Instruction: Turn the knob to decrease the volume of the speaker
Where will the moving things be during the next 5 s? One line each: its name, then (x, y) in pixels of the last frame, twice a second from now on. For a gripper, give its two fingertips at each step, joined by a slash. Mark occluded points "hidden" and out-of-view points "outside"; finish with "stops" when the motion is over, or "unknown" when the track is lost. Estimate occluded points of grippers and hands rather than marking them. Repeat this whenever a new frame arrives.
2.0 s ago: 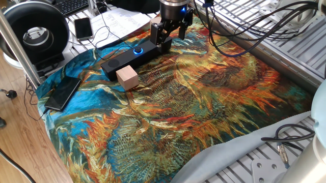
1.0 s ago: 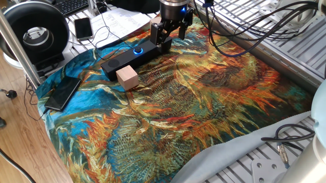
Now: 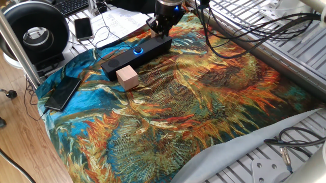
gripper: (163, 36)/(163, 36) (164, 39)/(165, 39) (169, 43)/(170, 42) (166, 47)/(168, 45) (163, 42)/(165, 40) (157, 42)/(166, 33) (156, 39)/(159, 37) (150, 37)/(155, 33) (146, 36)/(151, 34) (148, 38)/(153, 35) (148, 35)/(155, 30)

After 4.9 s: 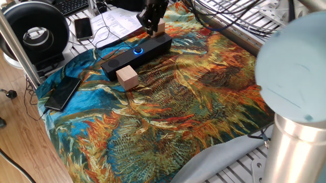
gripper: (149, 36)/(155, 31) (145, 34)/(151, 30) (140, 36)/(147, 31) (135, 37)/(142, 32) (132, 40)/(138, 34) (131, 40)/(137, 35) (134, 44)/(140, 39) (134, 47)/(140, 41) (136, 47)/(142, 41) (135, 49)/(141, 42) (134, 50)/(140, 43)

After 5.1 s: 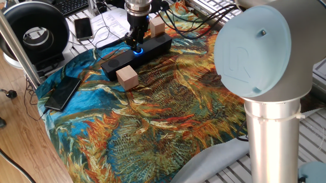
gripper: (134, 50)/(140, 44) (134, 52)/(140, 46) (136, 53)/(140, 48) (136, 53)/(140, 48) (137, 53)/(141, 48) (138, 53)/(142, 48) (140, 54)/(142, 48) (142, 54)/(143, 48) (142, 56)/(142, 50) (145, 54)/(142, 48) (144, 53)/(140, 48)

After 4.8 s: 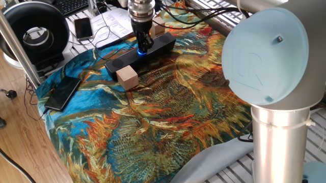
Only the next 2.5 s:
gripper: (145, 53)/(141, 48) (143, 53)/(138, 48) (144, 50)/(137, 45) (146, 49)/(135, 42) (145, 45)/(142, 41) (148, 40)/(148, 39)

